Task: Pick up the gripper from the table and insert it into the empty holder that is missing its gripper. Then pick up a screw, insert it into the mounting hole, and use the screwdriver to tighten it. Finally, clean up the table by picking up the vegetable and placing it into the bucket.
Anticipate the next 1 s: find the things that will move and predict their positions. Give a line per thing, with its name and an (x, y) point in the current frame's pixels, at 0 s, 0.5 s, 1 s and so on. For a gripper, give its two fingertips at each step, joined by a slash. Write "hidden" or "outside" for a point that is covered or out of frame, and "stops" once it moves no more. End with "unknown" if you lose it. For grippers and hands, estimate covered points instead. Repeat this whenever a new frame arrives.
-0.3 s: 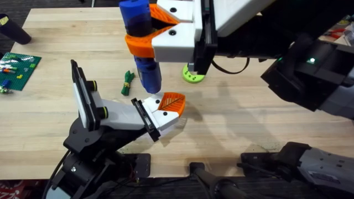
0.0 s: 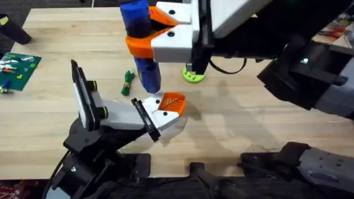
blue electric screwdriver: (143, 46) (165, 6) hidden
right gripper: (126, 40)/(128, 14) (148, 2)/(153, 0) outside

